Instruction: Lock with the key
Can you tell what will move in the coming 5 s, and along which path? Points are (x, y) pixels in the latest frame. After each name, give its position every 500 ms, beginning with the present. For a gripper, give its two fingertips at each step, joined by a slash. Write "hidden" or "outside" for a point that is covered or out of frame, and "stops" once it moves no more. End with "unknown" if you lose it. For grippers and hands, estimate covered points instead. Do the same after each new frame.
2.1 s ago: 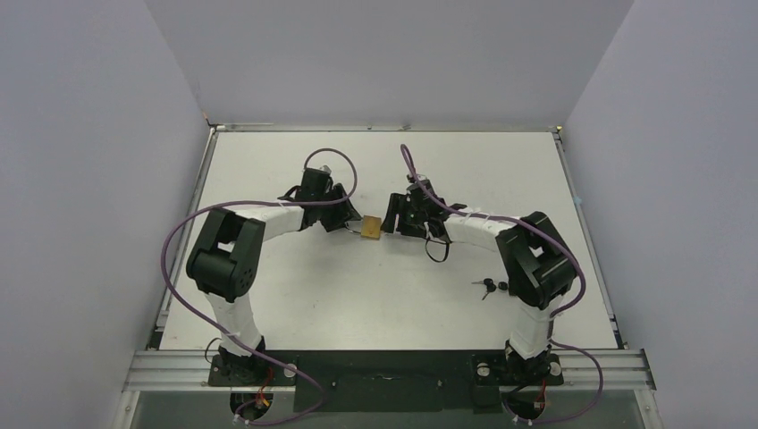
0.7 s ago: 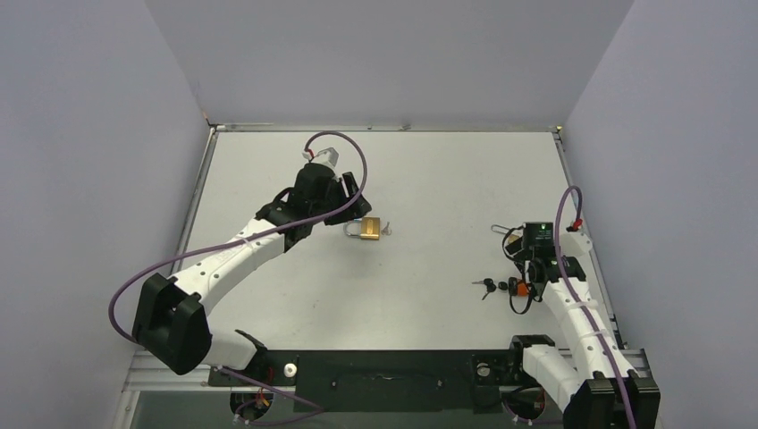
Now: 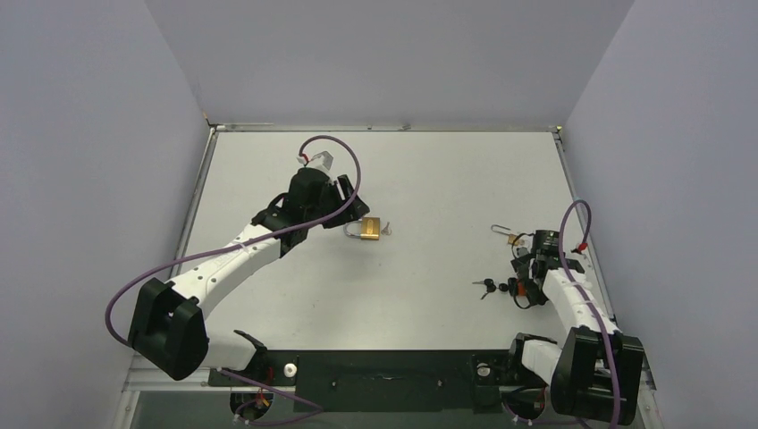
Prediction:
orange padlock: (523, 287) (521, 282) (520, 280) (518, 276) (496, 281) (466, 273) (428, 243) (414, 238) (406, 244) stops
black-headed keys on ring: (490, 287) (494, 288) (494, 288) (494, 287) (478, 290) (459, 293) (433, 270) (424, 273) (419, 279) stops
robot's left gripper: (352, 214)/(368, 209) (352, 214)/(367, 209) (352, 214)/(368, 209) (350, 213)/(365, 207) (351, 214)/(365, 208) (371, 210)/(384, 206) (389, 208)/(397, 210) (390, 190)/(390, 200) (391, 205)/(387, 216) (393, 215)/(391, 222) (393, 225)/(392, 228)
robot's right gripper: (517, 273)/(526, 293) (520, 269)/(527, 286) (517, 269)/(525, 283) (513, 270)/(523, 282) (491, 275)/(501, 282) (460, 264)/(471, 269) (421, 237)/(429, 236) (408, 236)/(409, 230) (398, 241)/(398, 235) stops

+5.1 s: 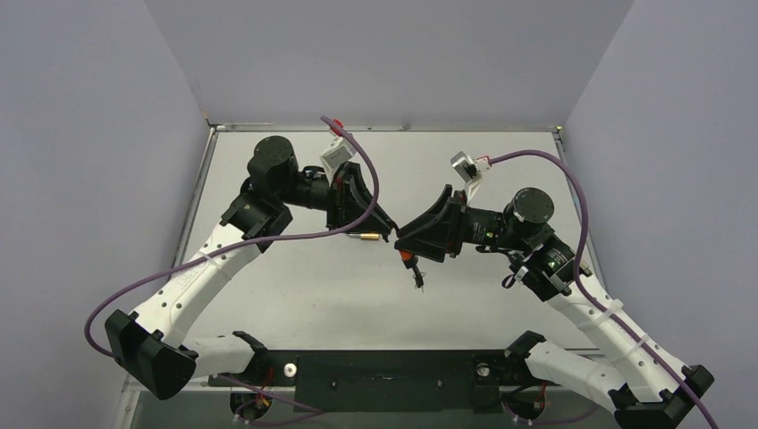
orange padlock: (403, 247) (403, 226) (403, 195) (404, 178) (403, 173) (403, 173) (403, 177) (402, 177) (402, 177) (399, 194) (400, 201)
black-headed keys on ring: (418, 277) (420, 253) (424, 215) (426, 200) (425, 204) (425, 203) (425, 209) (423, 217) (420, 213) (423, 219) (425, 229)
robot's left gripper: (393, 227)/(392, 228) (395, 214)/(395, 214) (395, 185)/(395, 185) (391, 167)/(391, 167) (391, 161)/(391, 161) (389, 160)/(389, 160) (389, 161)/(389, 161) (389, 159)/(389, 159) (390, 158)/(390, 159) (377, 171)/(380, 176) (372, 182)/(377, 190)
robot's right gripper: (396, 242)/(396, 235) (396, 228)/(408, 213) (417, 197)/(437, 179) (405, 186)/(420, 160) (404, 184)/(408, 167) (405, 187)/(407, 172) (406, 189)/(406, 177) (403, 191)/(403, 180) (402, 191)/(402, 185) (403, 208)/(402, 202) (408, 219)/(407, 213)

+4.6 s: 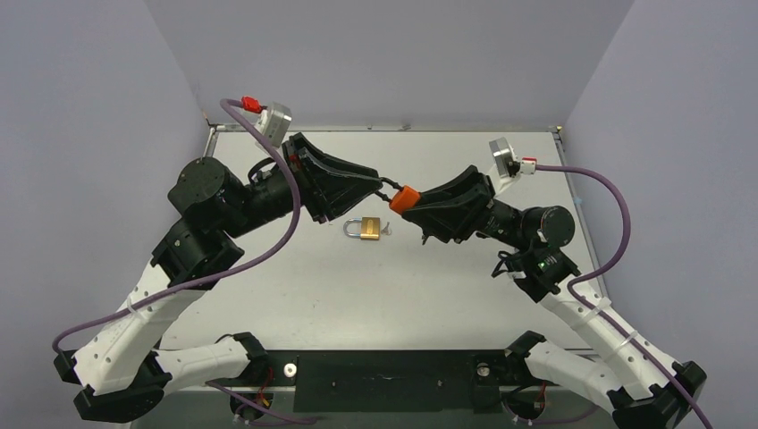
orange padlock: (399, 197) (400, 202) (400, 208) (400, 211) (399, 212) (397, 209) (395, 202) (396, 196) (396, 194) (393, 186) (393, 175)
black-headed keys on ring: (424, 225) (425, 230) (427, 234) (427, 237) (425, 237) (423, 237) (420, 231) (417, 225) (416, 224) (415, 213) (415, 204)
robot's left gripper: (377, 173)/(380, 178) (372, 184)/(376, 192) (383, 197)/(386, 204) (382, 197)/(384, 203) (384, 200)/(384, 200) (390, 199)/(390, 199) (389, 192)/(389, 192) (393, 186)/(393, 186) (398, 183)/(398, 183) (394, 179)/(394, 179) (393, 169)/(393, 169)
robot's right gripper: (403, 211)/(402, 205) (408, 220)/(407, 214) (406, 223)/(405, 217) (404, 225)/(404, 218) (404, 225)/(403, 219) (399, 223)/(399, 217) (396, 215)/(396, 210) (394, 209)/(394, 203) (393, 208)/(392, 203) (392, 199)/(392, 194) (391, 186)/(390, 181)

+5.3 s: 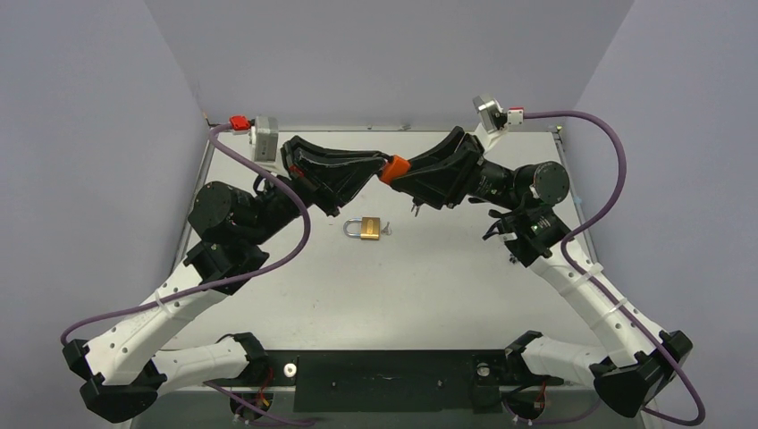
orange padlock: (392, 168) (390, 168) (383, 187) (373, 206) (371, 202) (370, 196) (365, 188) (361, 180) (370, 193) stops
black-headed keys on ring: (416, 198) (416, 198) (405, 214) (388, 232) (386, 226) (385, 221) (385, 211) (385, 202) (389, 221) stops
robot's left gripper: (394, 166)/(394, 166) (390, 157)/(390, 157) (380, 209)/(380, 209) (367, 195)/(367, 195) (363, 183)/(363, 183) (361, 180)/(361, 180) (356, 180)/(356, 180) (350, 165)/(350, 165) (363, 179)/(363, 179) (366, 185)/(366, 185) (367, 184)/(367, 184)
robot's right gripper: (390, 180)/(388, 174) (389, 172)/(388, 167) (397, 191)/(398, 174) (392, 218)/(396, 204) (391, 219)/(393, 210) (384, 217)/(385, 214) (384, 217)/(384, 217) (399, 236)/(399, 236) (405, 242)/(415, 237) (388, 226)/(400, 211) (382, 219)/(388, 213)

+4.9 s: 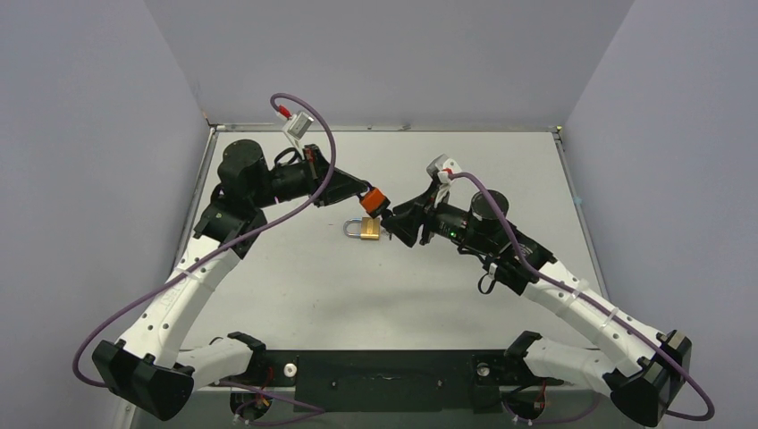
orange padlock: (373, 199) (371, 191) (371, 191) (370, 207) (363, 276) (361, 287) stops
black-headed keys on ring: (387, 224) (381, 222) (386, 237) (384, 268) (389, 282) (387, 292) stops
small long-shackle brass padlock: hidden hidden (508, 236) (508, 236) (508, 236) (508, 236) (508, 236) hidden (508, 236) (508, 236) (476, 235)
robot's left gripper: (367, 185)/(367, 185) (367, 175)/(367, 175) (367, 175)/(367, 175) (365, 188)/(365, 188) (359, 263)/(359, 263) (359, 274)/(359, 274) (347, 276)/(354, 273) (345, 249)/(358, 246) (349, 243)/(363, 242) stops
robot's right gripper: (382, 220)/(390, 211) (381, 217)/(381, 217) (387, 236)/(387, 236) (386, 258)/(386, 258) (388, 274)/(388, 274) (390, 285)/(390, 285) (389, 276)/(408, 272) (453, 227)/(473, 234) (503, 226)/(518, 239) (507, 229)/(521, 240) (483, 230)/(493, 236)

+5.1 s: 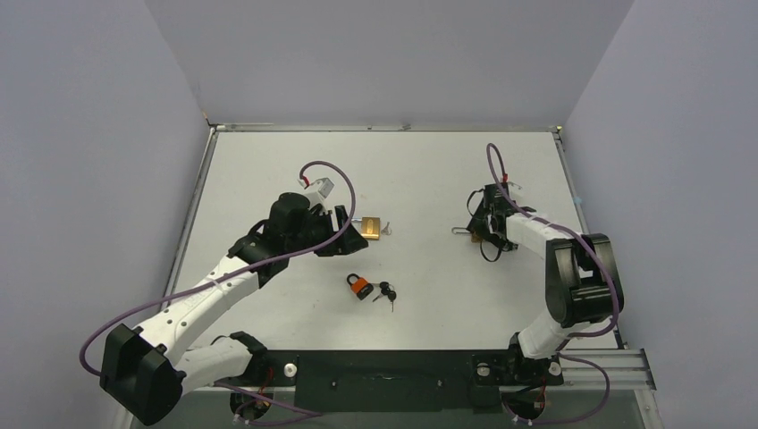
small long-shackle brass padlock: (469, 235) (470, 234) (470, 233) (470, 231) (468, 229) (460, 228) (451, 220) (442, 211) (439, 209) stops
small keys with charm: (505, 245) (503, 244) (503, 243) (503, 243) (501, 242) (490, 244) (473, 236) (455, 226) (442, 222) stops
robot's left gripper: (351, 244)/(367, 243) (352, 242)/(367, 241) (351, 243)/(367, 242) (351, 244)/(366, 243) (353, 237)/(369, 236) (366, 213)/(383, 214) (400, 191)/(412, 200) (413, 202)/(421, 213) (417, 205)/(422, 211) (422, 209)/(422, 209) (426, 204)/(426, 204)
robot's right gripper: (474, 231)/(484, 236) (466, 224)/(483, 230) (470, 232)/(481, 234) (471, 236)/(479, 237) (469, 234)/(475, 235) (464, 231)/(470, 233) (451, 225)/(456, 226) (437, 211)/(443, 212) (434, 212)/(440, 212) (435, 212)/(441, 213) (438, 207)/(443, 208)

